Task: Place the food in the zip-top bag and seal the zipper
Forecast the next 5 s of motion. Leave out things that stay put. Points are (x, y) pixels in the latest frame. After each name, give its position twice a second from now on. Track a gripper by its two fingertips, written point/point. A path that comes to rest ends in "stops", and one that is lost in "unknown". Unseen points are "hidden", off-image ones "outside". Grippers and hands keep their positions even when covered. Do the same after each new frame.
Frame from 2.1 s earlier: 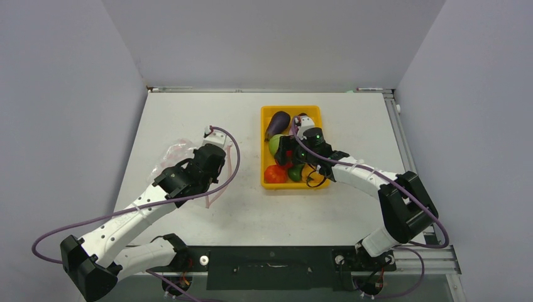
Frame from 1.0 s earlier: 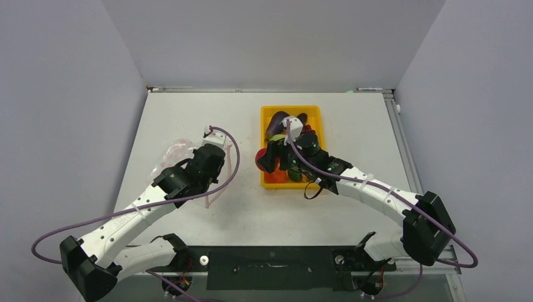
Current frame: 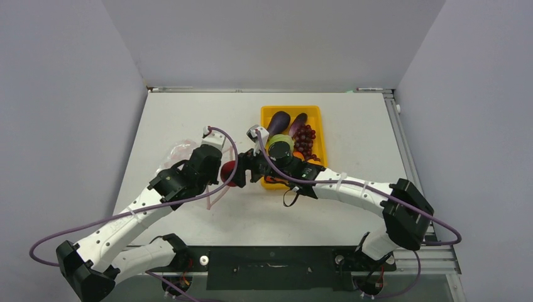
red apple: (232, 174) (226, 175) (227, 184) (191, 168) (172, 160) stops
robot's right gripper: (225, 176)/(237, 167) (217, 177)/(229, 168) (213, 178)/(230, 166) (213, 177)/(230, 166) (225, 173)/(244, 160) (249, 161)/(270, 151) (270, 151)/(291, 146) (273, 148)/(294, 144) (272, 142)/(292, 139) stops

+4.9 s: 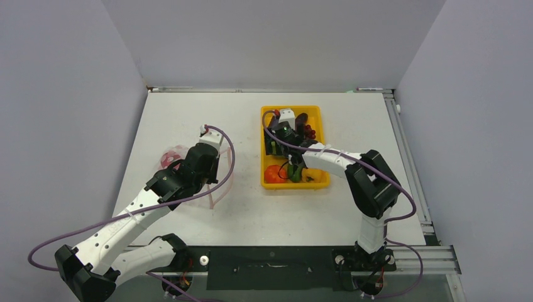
light green cabbage: (281, 146) (280, 146) (280, 145) (279, 141) (266, 151) (251, 162) (239, 174) (233, 179) (230, 182) (227, 183) (222, 182)
robot's right gripper: (270, 145)/(291, 142) (275, 144)/(284, 143) (276, 145)/(283, 144) (276, 139)/(285, 137) (266, 151)/(275, 148) (249, 166)/(256, 160) (238, 176)/(244, 170) (230, 179)/(237, 173) (227, 179)/(233, 173) (222, 183)/(229, 177) (214, 182)/(225, 175)

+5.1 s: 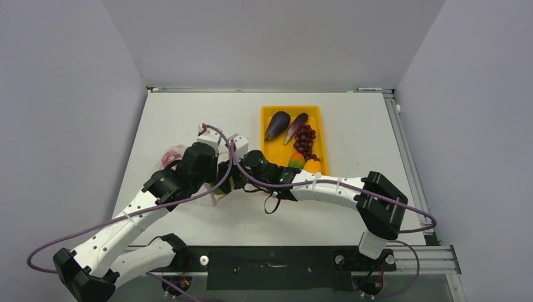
clear zip-top bag: (197, 174) (197, 173) (197, 173) (197, 173) (197, 173) (197, 173) (201, 171) (212, 164) (222, 154) (227, 150) (228, 151)
red apple: (172, 160) (173, 159) (174, 158) (174, 158) (174, 158) (174, 157) (175, 157) hidden (230, 156) (240, 155) (238, 155)
light green cabbage: (222, 182) hidden hidden hidden hidden hidden hidden (207, 179) (231, 173) (240, 173) (238, 175)
robot's left gripper: (212, 165)/(212, 165) (212, 165)/(212, 165) (212, 165)/(212, 165) (212, 165)/(212, 165) (212, 165)/(212, 165) (212, 165)/(212, 165) (209, 164)/(209, 164) (203, 164)/(203, 164) (189, 154)/(189, 154) (190, 151)/(192, 151) (198, 155)/(210, 156)
robot's right gripper: (213, 183)/(225, 174) (211, 182)/(227, 170) (218, 176)/(236, 165) (226, 173)/(241, 165) (227, 174)/(239, 170) (226, 178)/(231, 176) (229, 174)/(229, 174) (230, 149)/(231, 149) (231, 136)/(231, 136) (235, 130)/(235, 130) (235, 130)/(235, 130)

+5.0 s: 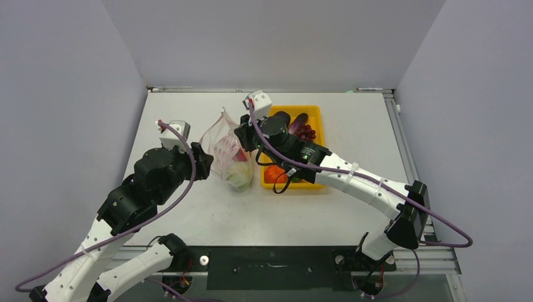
clear zip-top bag: (228, 151) (229, 151) (230, 150) (215, 146) (231, 155) (214, 154) (207, 163) (211, 168) stops
red apple: (238, 155) (239, 155) (237, 156) (216, 150) (236, 157) (218, 160) (200, 166) hidden hidden hidden hidden
light green cabbage: (238, 175) (239, 174) (237, 175) (215, 173) (240, 172) (214, 181) (197, 186) stops
robot's left gripper: (199, 155)/(211, 156) (202, 153)/(211, 154) (206, 149)/(206, 149) (194, 134)/(194, 134) (206, 155)/(206, 155) (195, 140)/(195, 140) (197, 147)/(197, 147) (209, 158)/(209, 158) (214, 162)/(214, 162) stops
robot's right gripper: (235, 130)/(235, 130) (236, 131)/(236, 131) (237, 132)/(237, 131) (234, 122)/(235, 122) (235, 140)/(235, 140) (225, 136)/(226, 136) (226, 148)/(226, 147) (239, 160)/(239, 160) (248, 166)/(250, 166) (249, 160)/(258, 157) (260, 154)/(279, 148)

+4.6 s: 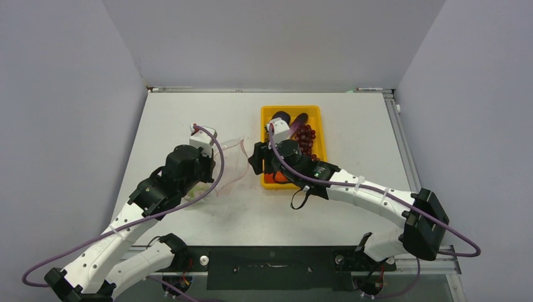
orange-red tomato: (276, 174) (276, 174) (276, 174) (276, 174) (276, 174) (276, 174) (276, 174) (277, 171) (265, 164) (252, 158) (242, 159)
robot's right gripper: (249, 159)/(260, 155) (262, 156)/(283, 150) (273, 164)/(296, 158) (270, 172)/(289, 166) (267, 175)/(285, 170) (265, 175)/(283, 169) (267, 175)/(280, 170) (268, 170)/(282, 166) (257, 161)/(271, 154) (248, 162)/(262, 152) (232, 163)/(245, 152)

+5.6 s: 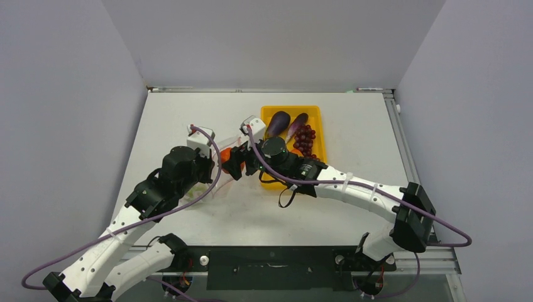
orange-red tomato: (231, 159) (228, 161) (217, 171) (211, 170) stops
robot's right gripper: (223, 164)/(237, 153) (222, 164)/(237, 154) (220, 165)/(240, 152) (220, 164)/(241, 150) (235, 160)/(257, 147) (263, 155)/(286, 147) (286, 156)/(311, 154) (301, 161)/(326, 162) (302, 167)/(325, 168) (299, 168)/(322, 169) (301, 172)/(321, 173)

